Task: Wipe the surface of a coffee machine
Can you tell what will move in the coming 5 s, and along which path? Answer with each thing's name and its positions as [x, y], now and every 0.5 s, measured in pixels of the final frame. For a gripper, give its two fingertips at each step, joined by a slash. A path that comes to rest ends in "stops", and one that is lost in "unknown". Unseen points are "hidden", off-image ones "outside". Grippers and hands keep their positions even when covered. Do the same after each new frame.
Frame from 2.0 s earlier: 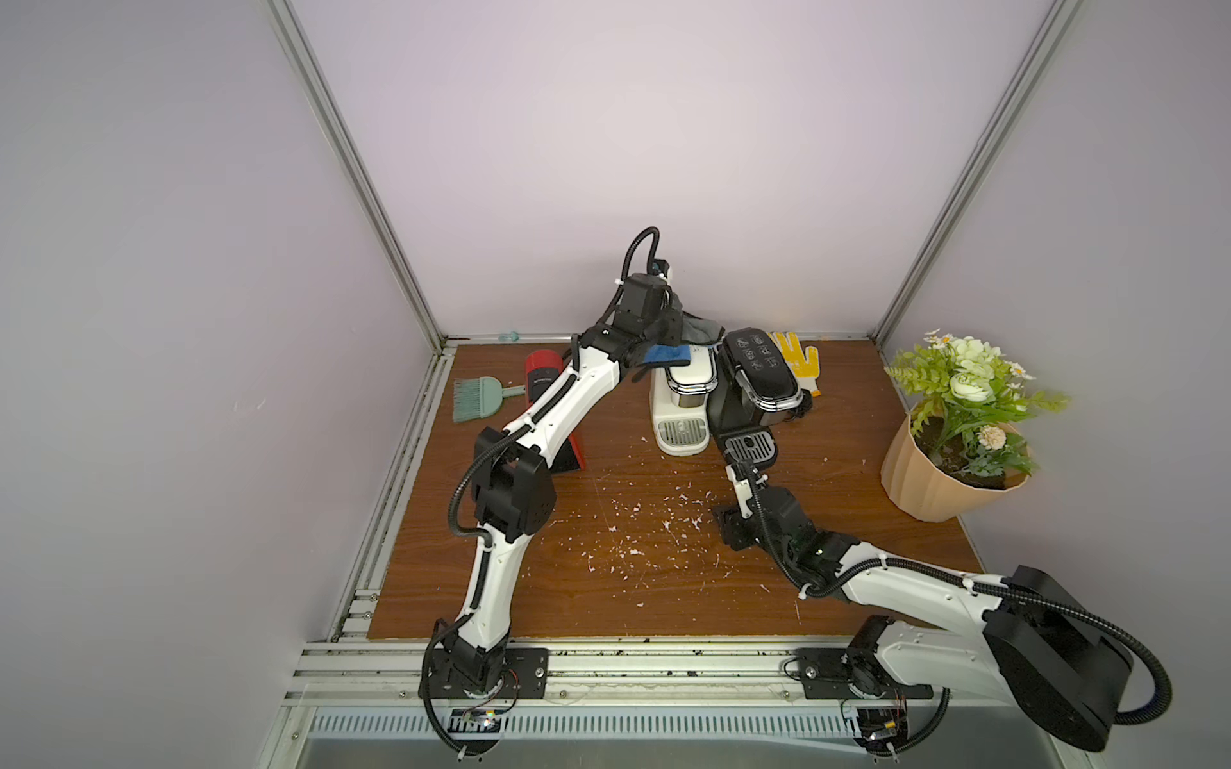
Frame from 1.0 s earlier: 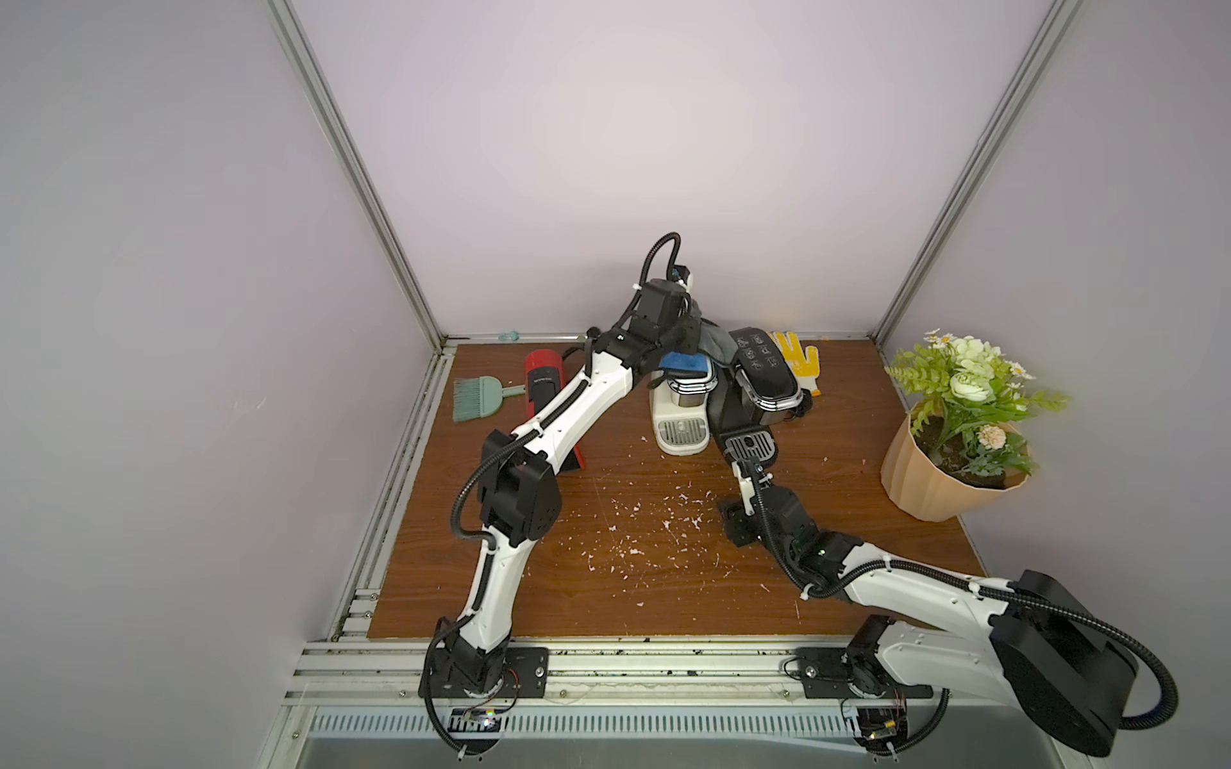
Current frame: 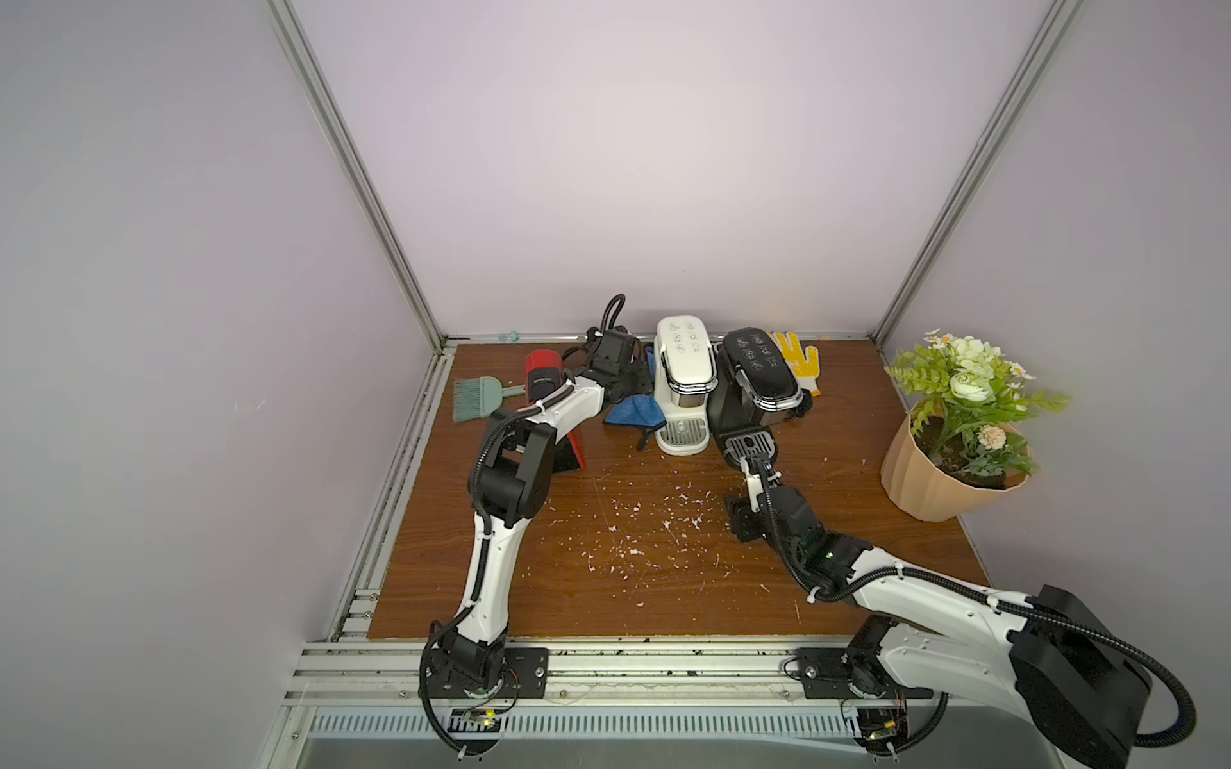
blue and grey cloth: [637, 400] [633, 417] [637, 398] [649, 358] [645, 362] [630, 414] [643, 438] [666, 445] [682, 449] [693, 451] [682, 445]
left gripper: [644, 388]/[642, 381] [646, 404]/[644, 396] [648, 384]/[646, 377] [658, 345]/[656, 337] [656, 349]/[654, 341] [646, 401]/[645, 393] [656, 425]/[656, 417] [677, 433]/[677, 426] [691, 438]/[692, 430] [701, 440]/[702, 432] [688, 434]/[689, 427]

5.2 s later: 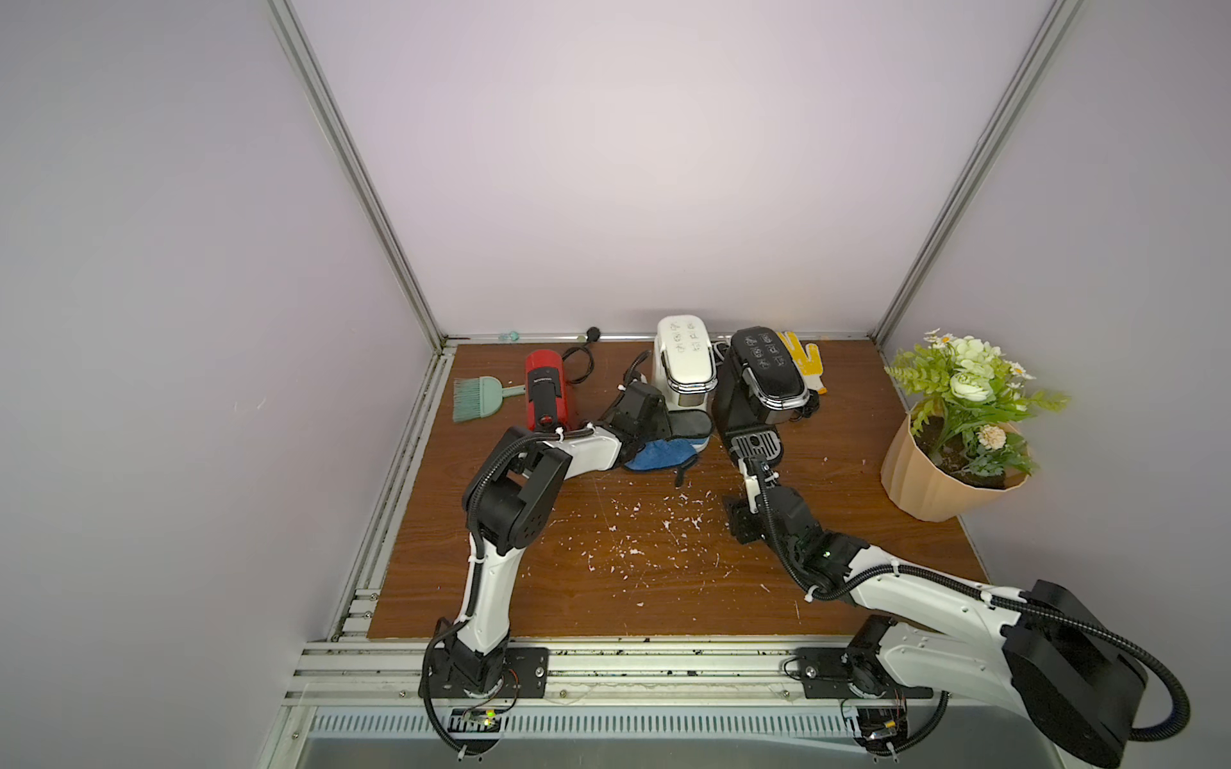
blue and grey cloth: [667, 442] [644, 431] [659, 442] [678, 451] [684, 447] [651, 433] [650, 431] [653, 438] [652, 442] [655, 442] [671, 429]
left gripper: [673, 431]/[673, 423] [651, 422]/[652, 414] [664, 432]/[666, 424] [682, 440]/[684, 432] [688, 437]/[690, 429] [654, 421]/[654, 414] [657, 419]/[658, 411] [656, 429]/[657, 420] [652, 437]/[651, 424] [659, 440]/[657, 413] [661, 438]/[656, 405]
right gripper: [735, 534]/[729, 504] [735, 534]/[729, 504] [734, 537]/[728, 506] [733, 538]/[727, 507] [733, 537]/[727, 506] [735, 535]/[729, 504] [715, 531]/[706, 499] [679, 501]/[676, 470] [654, 473]/[659, 447] [654, 464]/[659, 450] [671, 444]/[675, 437]

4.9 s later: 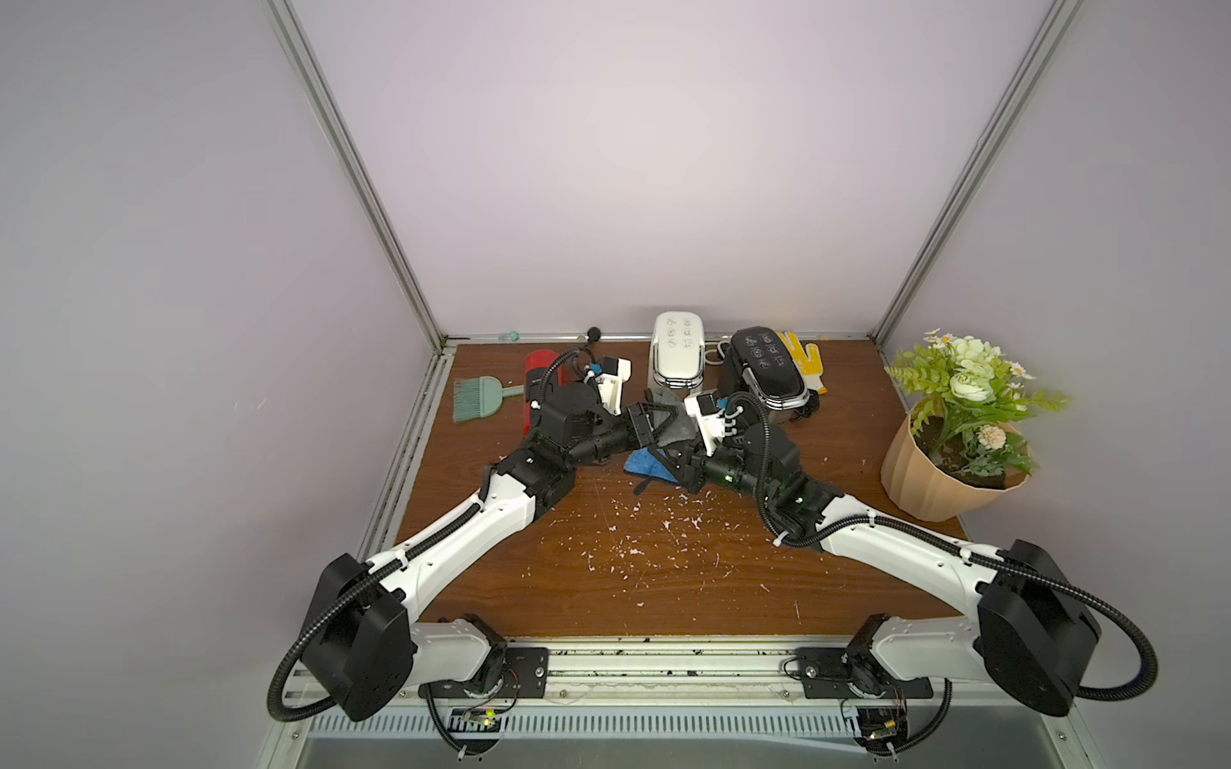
blue and grey cloth: [660, 442] [717, 374] [725, 302] [712, 318] [701, 328] [691, 339] [690, 355] [695, 363] [686, 393] [685, 404] [684, 414]
white coffee machine: [675, 381] [675, 381] [675, 381] [673, 381] [661, 382] [654, 384] stops
left gripper: [665, 440]/[660, 406] [645, 428]/[643, 401] [652, 412]/[649, 387] [677, 375]/[673, 350] [673, 359]/[668, 333] [668, 356]/[663, 329] [661, 358]/[656, 330] [649, 372]/[647, 340] [632, 421]/[630, 388] [627, 448]/[627, 417] [621, 477]/[623, 446]
right gripper: [660, 458]/[664, 450] [717, 391]/[721, 384] [721, 321]/[725, 313] [705, 335]/[709, 328] [693, 342]/[696, 335] [685, 353]/[687, 345] [683, 369]/[684, 361] [690, 376]/[692, 368] [681, 405]/[683, 397] [681, 413]/[683, 406] [679, 424]/[681, 416]

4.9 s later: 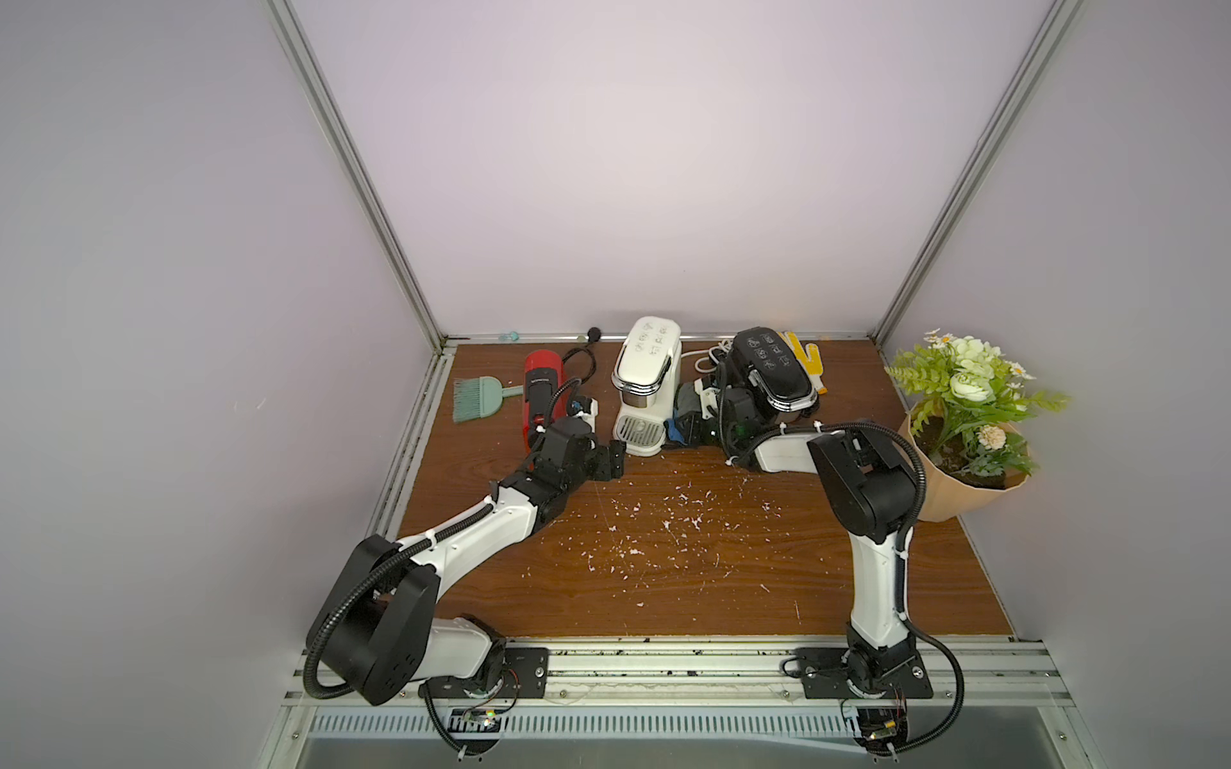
blue and grey cloth: [685, 415] [684, 404] [688, 360] [695, 331] [694, 338] [689, 349] [677, 376] [665, 405] [657, 423] [657, 429] [673, 368]
left gripper: [623, 475]/[625, 444] [612, 487]/[614, 456] [615, 492]/[618, 460] [615, 494]/[619, 461] [615, 494]/[619, 461] [615, 494]/[619, 461] [615, 495]/[619, 462] [615, 498]/[620, 465] stops
right gripper: [679, 425]/[681, 417] [679, 412]/[681, 404] [682, 370]/[684, 363] [688, 343]/[690, 335] [686, 349]/[688, 342] [683, 360]/[685, 353] [672, 391]/[675, 383] [660, 421]/[664, 413] [654, 435]/[657, 427] [655, 440]/[659, 433] [668, 383]/[672, 375]

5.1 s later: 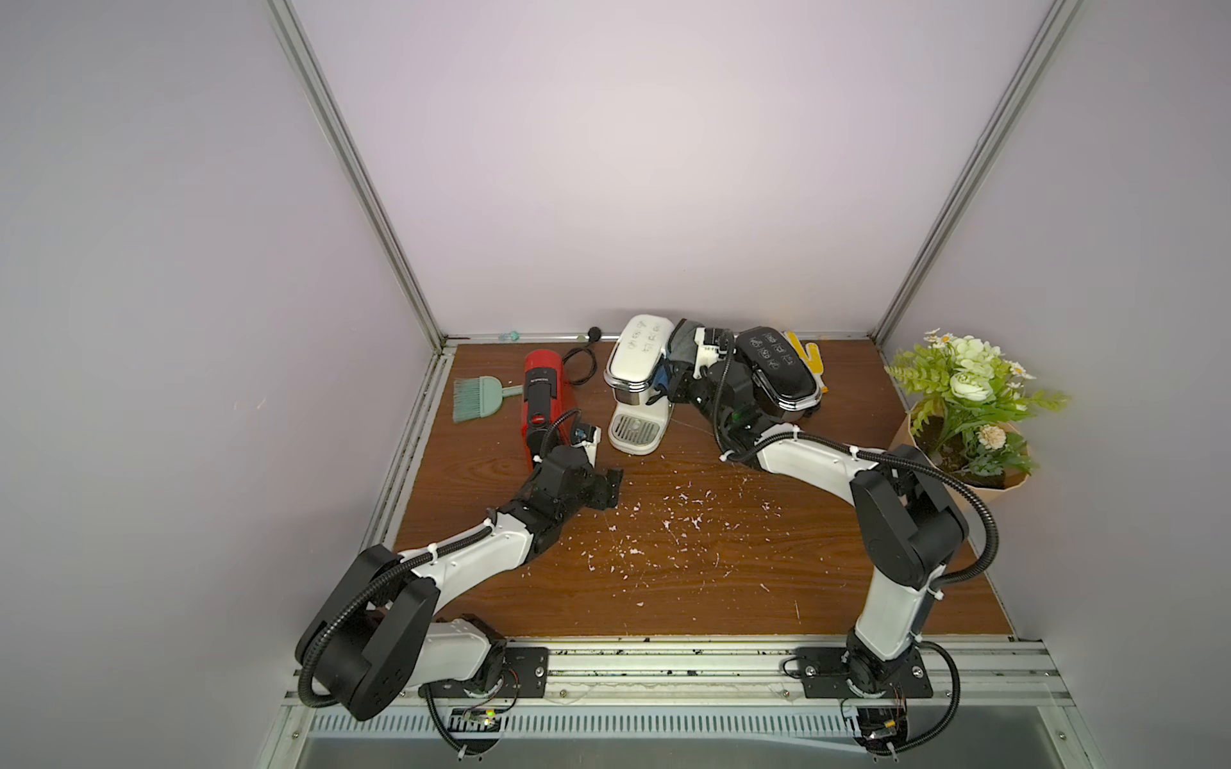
blue and grey cloth: [675, 360] [675, 417] [733, 384] [729, 368] [729, 409] [747, 392] [742, 428] [749, 406] [747, 430] [749, 409] [748, 385]
right gripper: [669, 375]/[673, 367] [673, 427]/[675, 419] [729, 379]/[737, 375] [726, 362]/[733, 358] [723, 405]/[731, 401] [743, 388]/[751, 384] [736, 423]/[744, 419] [745, 402]/[752, 398] [743, 428]/[751, 424] [747, 409]/[755, 404] [751, 393]/[757, 386]

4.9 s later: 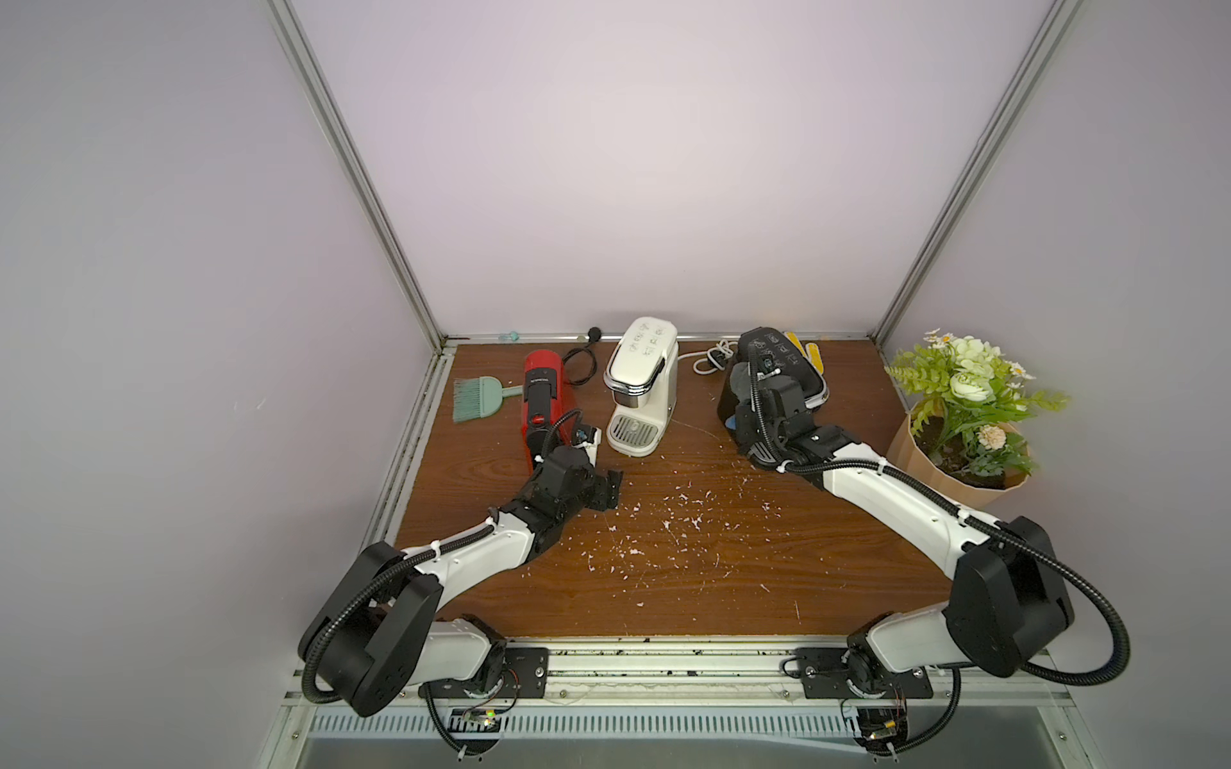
blue and grey cloth: [744, 398] [758, 348] [810, 333] [816, 350] [764, 315] [771, 304] [798, 313] [801, 354] [797, 389] [785, 408] [783, 382]
black coffee machine: [771, 394] [771, 394] [771, 394] [771, 394] [771, 394] [771, 394] [767, 396] [759, 401] [749, 404] [735, 406] [728, 406]
right gripper: [746, 404]/[752, 396] [766, 365]/[769, 358] [812, 352]/[816, 344] [816, 363]/[818, 356] [767, 329]/[769, 321] [776, 318]/[778, 310] [798, 331]/[802, 323] [799, 370]/[803, 363] [794, 403]/[798, 396] [780, 421]/[784, 413] [779, 398]/[783, 391]

